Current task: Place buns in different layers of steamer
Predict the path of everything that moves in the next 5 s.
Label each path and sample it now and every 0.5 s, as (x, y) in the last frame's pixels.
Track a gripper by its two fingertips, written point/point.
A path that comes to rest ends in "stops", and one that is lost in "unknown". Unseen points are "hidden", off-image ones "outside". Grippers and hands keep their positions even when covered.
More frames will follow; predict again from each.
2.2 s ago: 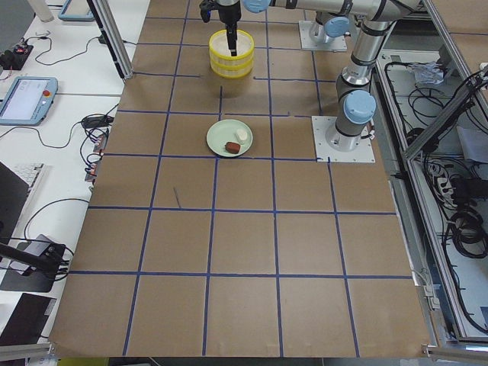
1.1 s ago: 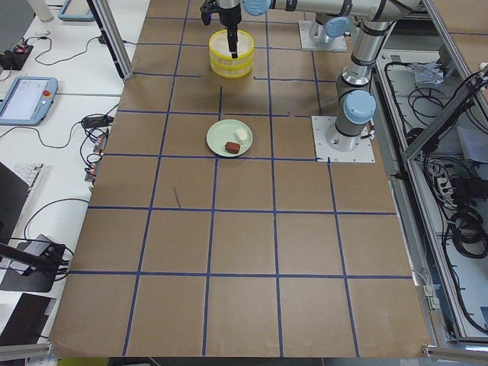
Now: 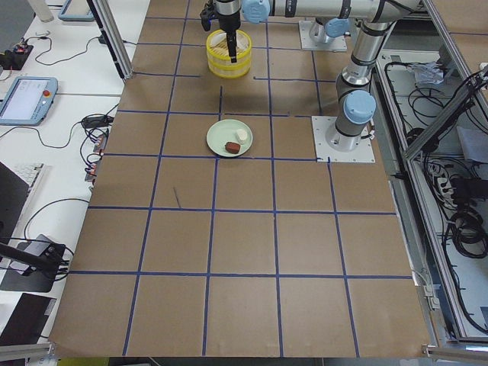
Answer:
yellow steamer layer with loose liner: (229, 49) (227, 45) (226, 40) (227, 24) (228, 5) hidden hidden hidden hidden hidden hidden
white bun: (242, 135) (242, 135) (242, 135) (242, 135) (242, 135) (242, 135) (242, 135) (242, 135) (241, 130) (235, 96) (228, 62)
robot's left gripper: (234, 63)/(234, 49) (234, 64)/(233, 49) (234, 65)/(233, 51) (232, 91)/(231, 78) (235, 121)/(235, 107) (238, 132)/(242, 118) (239, 140)/(243, 125) (242, 142)/(245, 128) (241, 138)/(242, 135) (228, 113)/(228, 111) (224, 66)/(224, 65)
robot's right gripper: (230, 41)/(231, 38) (230, 37)/(230, 36) (230, 33)/(230, 31) (231, 17)/(231, 16) outside outside outside stops

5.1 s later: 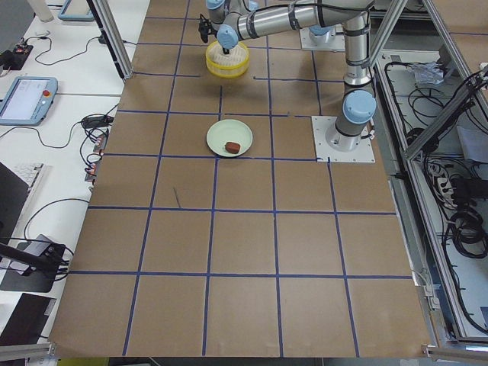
yellow steamer layer with loose liner: hidden hidden hidden hidden hidden hidden (230, 23) (230, 35) (230, 40) (229, 42) (229, 44)
robot's left gripper: (227, 56)/(227, 55) (232, 47)/(232, 45) (231, 54)/(229, 46) (230, 55)/(227, 43) (223, 58)/(222, 45) (211, 94)/(210, 80) (216, 121)/(217, 106) (219, 134)/(221, 118) stops
robot's right gripper: outside outside outside outside outside outside (236, 18)/(236, 17) (234, 27)/(234, 26) (235, 33)/(235, 31) (233, 36)/(234, 35) (232, 38)/(233, 37)

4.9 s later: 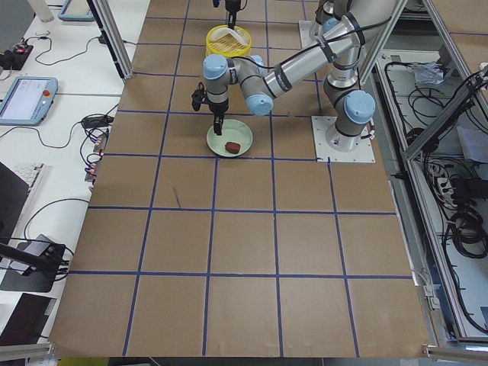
brown bun: (233, 147) (233, 147) (233, 147) (233, 147) (233, 147) (233, 147) (232, 145) (228, 138) (225, 131) (226, 97) (227, 59)
robot's left gripper: (220, 135)/(222, 118) (220, 135)/(222, 118) (220, 135)/(222, 118) (220, 135)/(222, 118) (221, 137)/(223, 121) (229, 148)/(232, 132) (233, 152)/(236, 136) (235, 151)/(236, 141) (228, 136)/(229, 133) (213, 83)/(214, 82) (226, 33)/(226, 32)
robot's right gripper: (233, 37)/(233, 36) (232, 38)/(232, 37) (232, 39)/(232, 38) (231, 40)/(232, 36) (226, 33)/(227, 27) (226, 11)/(229, 4) outside stops

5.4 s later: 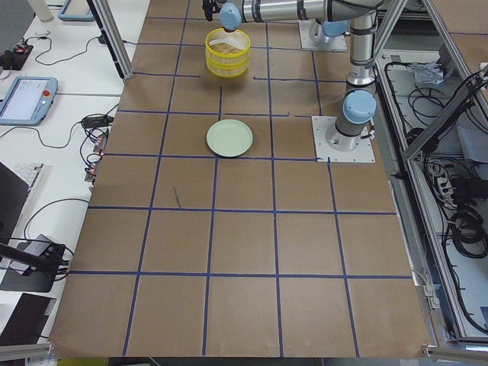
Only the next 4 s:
brown bun: (228, 27) (225, 39) (224, 45) stops
robot's left gripper: (233, 30)/(232, 28) (228, 41)/(227, 39) (228, 52)/(227, 46) (228, 52)/(225, 39) (226, 49)/(222, 34) (231, 62)/(228, 46) (229, 70)/(229, 55) (227, 60)/(229, 45) (231, 56)/(233, 41)

